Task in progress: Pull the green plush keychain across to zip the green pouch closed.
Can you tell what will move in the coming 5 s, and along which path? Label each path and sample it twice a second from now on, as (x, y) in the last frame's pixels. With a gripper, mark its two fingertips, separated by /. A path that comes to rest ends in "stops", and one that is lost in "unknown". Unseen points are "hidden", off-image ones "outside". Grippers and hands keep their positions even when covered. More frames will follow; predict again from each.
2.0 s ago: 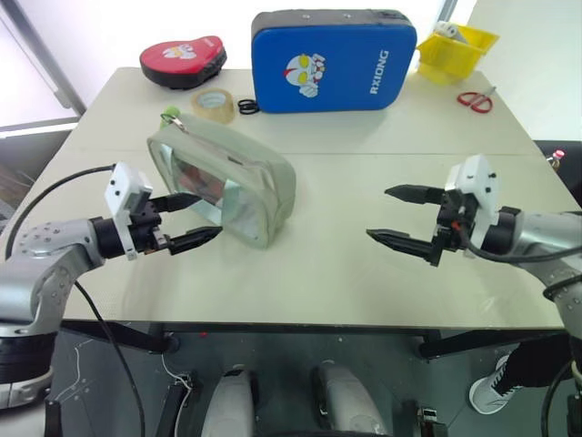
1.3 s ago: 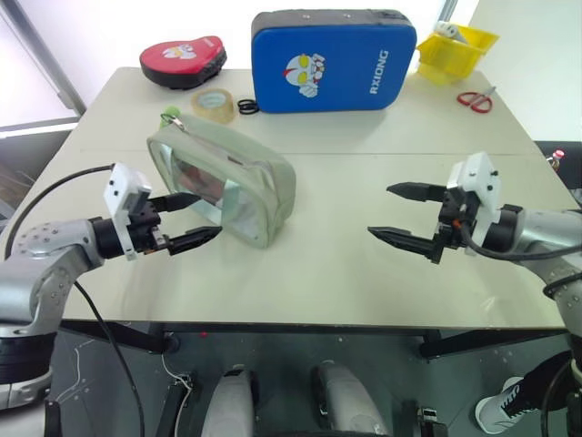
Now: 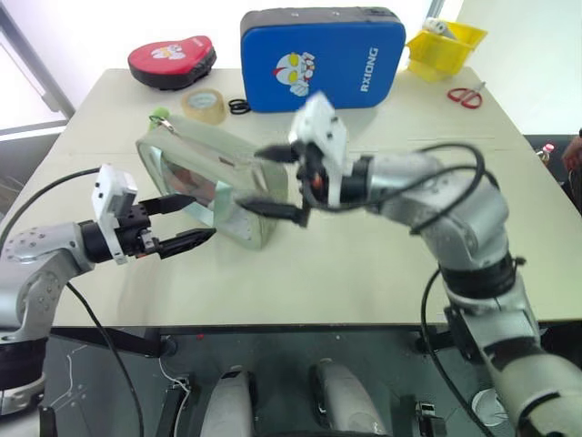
green pouch with clear window: (214, 181) (206, 184) (203, 185) (201, 187) (229, 181) (267, 190) (281, 193) (291, 195) (294, 196) (290, 195) (285, 194)
green plush keychain: (159, 119) (148, 121) (145, 122) (139, 125) (166, 128) (185, 163) (195, 169) (202, 172) (204, 174) (201, 175) (197, 177)
left gripper: (196, 198)/(216, 230) (184, 203)/(203, 236) (177, 207)/(196, 240) (181, 205)/(200, 239) (182, 198)/(201, 234) (185, 203)/(202, 238) (184, 200)/(201, 235) (187, 204)/(204, 239) (189, 203)/(206, 239) (191, 200)/(207, 235) (190, 191)/(207, 226)
right gripper: (254, 153)/(235, 201) (204, 114)/(174, 147) (179, 150)/(161, 184) (181, 167)/(176, 176) (231, 139)/(227, 147) (272, 169)/(269, 178) (287, 173)/(285, 181) (298, 175)/(296, 183) (299, 175)/(302, 198) (332, 165)/(333, 204) (360, 172)/(354, 195)

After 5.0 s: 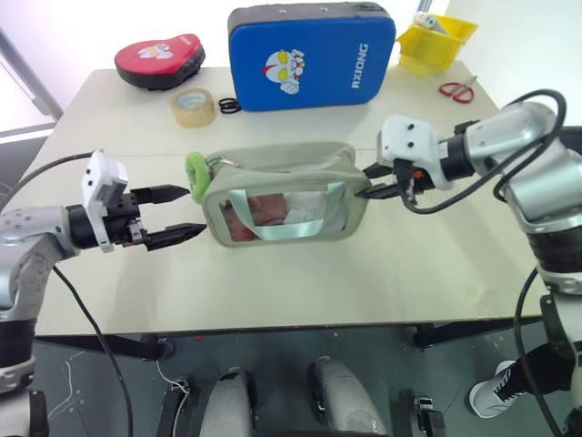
green plush keychain: (197, 177) (197, 177) (205, 177) (230, 159) (262, 156) (269, 152) (269, 152) (276, 152) (280, 149) (282, 149) (347, 122)
left gripper: (190, 191)/(207, 226) (177, 166)/(194, 192) (207, 180)/(208, 188) (229, 163)/(232, 169) (250, 145)/(260, 168) (221, 147)/(236, 178) (204, 183)/(218, 209) (218, 187)/(221, 194) (223, 187)/(226, 193) stops
right gripper: (360, 172)/(354, 195) (354, 178)/(350, 187) (352, 178)/(349, 187) (350, 178)/(346, 186) (348, 178)/(344, 186) (347, 179)/(343, 187) (346, 180)/(342, 188) (355, 172)/(346, 212) (297, 130)/(281, 164) (284, 148)/(279, 159) (350, 125)/(348, 131)

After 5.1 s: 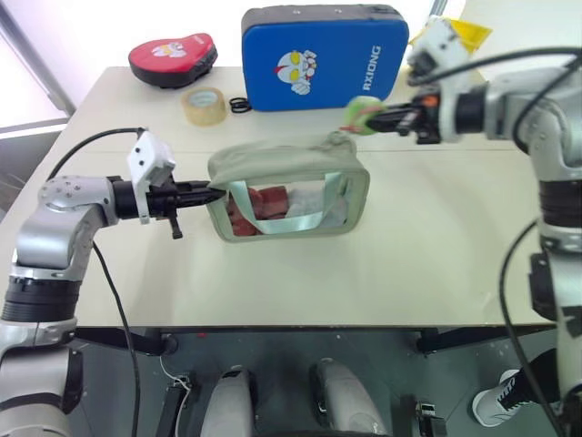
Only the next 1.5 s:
green plush keychain: (364, 116) (415, 187) (390, 208) (373, 209)
right gripper: (367, 118)/(366, 125) (421, 190)/(418, 195) (395, 211)/(393, 216) (371, 205)/(361, 223)

